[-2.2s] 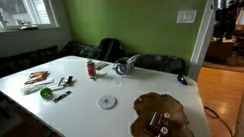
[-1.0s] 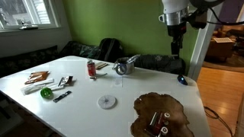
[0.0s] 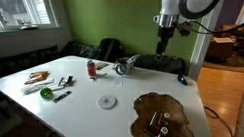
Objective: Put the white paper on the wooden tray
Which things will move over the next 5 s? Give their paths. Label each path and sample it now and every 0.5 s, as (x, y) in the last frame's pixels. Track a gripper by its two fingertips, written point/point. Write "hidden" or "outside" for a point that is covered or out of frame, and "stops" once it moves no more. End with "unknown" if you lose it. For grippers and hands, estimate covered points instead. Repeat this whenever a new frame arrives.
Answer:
white paper: (117, 81) (117, 81) (117, 81) (117, 81) (117, 81) (117, 81) (117, 81) (117, 81) (116, 81) (114, 81) (112, 80)
gripper: (163, 52)/(159, 59) (151, 60)/(148, 65) (148, 59)/(147, 65) (129, 72)/(130, 80) (123, 75)/(123, 84) (120, 75)/(119, 83) (119, 79)/(117, 87) (119, 80)/(117, 86) (118, 81)/(117, 85) (117, 84)/(117, 85) (114, 82)/(113, 83)

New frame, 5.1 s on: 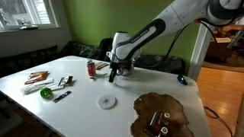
white paper: (112, 80) (107, 79) (108, 80) (111, 79) (116, 74) (125, 69) (143, 65) (156, 69) (152, 81) (150, 90) (153, 94)
gripper: (112, 82)/(112, 83) (104, 77)/(104, 78) (105, 79)/(105, 79) (116, 69)/(116, 70) (124, 61)/(125, 62) (129, 62)/(130, 63) (151, 51)/(151, 51) (160, 67)/(160, 67) (156, 83)/(156, 82) (157, 83)/(158, 82) (159, 83)/(160, 82)

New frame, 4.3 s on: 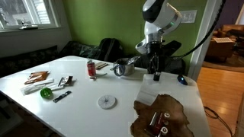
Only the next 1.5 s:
white paper: (149, 89) (152, 93) (154, 97) (156, 100)
gripper: (156, 84)/(157, 84) (159, 82)/(160, 81) (161, 86)/(162, 86) (160, 88)/(161, 88)

